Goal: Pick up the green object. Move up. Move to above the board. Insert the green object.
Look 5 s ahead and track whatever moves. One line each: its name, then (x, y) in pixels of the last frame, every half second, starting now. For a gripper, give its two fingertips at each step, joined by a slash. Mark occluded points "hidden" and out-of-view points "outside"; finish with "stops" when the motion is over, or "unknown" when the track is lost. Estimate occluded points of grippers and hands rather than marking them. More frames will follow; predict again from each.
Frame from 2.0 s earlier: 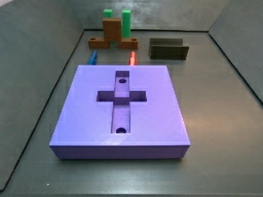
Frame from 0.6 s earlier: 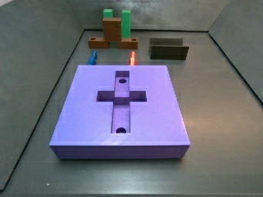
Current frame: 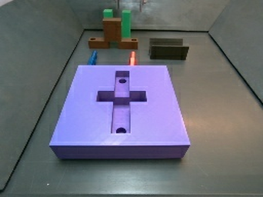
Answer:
green U-shaped block: (117, 28) (117, 28) (117, 28) (117, 28) (119, 27) (119, 26) (118, 25) (117, 12) (117, 0) hidden hidden
gripper: (140, 9)/(118, 8) (142, 16)/(121, 14) (141, 21)/(120, 18) (140, 22)/(119, 19) (134, 21)/(124, 20) (133, 21)/(124, 20) (132, 19)/(123, 18) (133, 11)/(123, 10) outside outside outside

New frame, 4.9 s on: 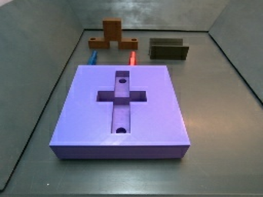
green U-shaped block: hidden hidden hidden (90, 0) (102, 21) (114, 41) (125, 59) (128, 66) (123, 70) (123, 76) (123, 81)
gripper: outside outside outside outside (143, 28)/(119, 28) (148, 41)/(125, 41) (159, 52)/(137, 53) (159, 61)/(138, 61) (151, 67)/(131, 66) (149, 71)/(129, 70) (151, 74)/(131, 74)

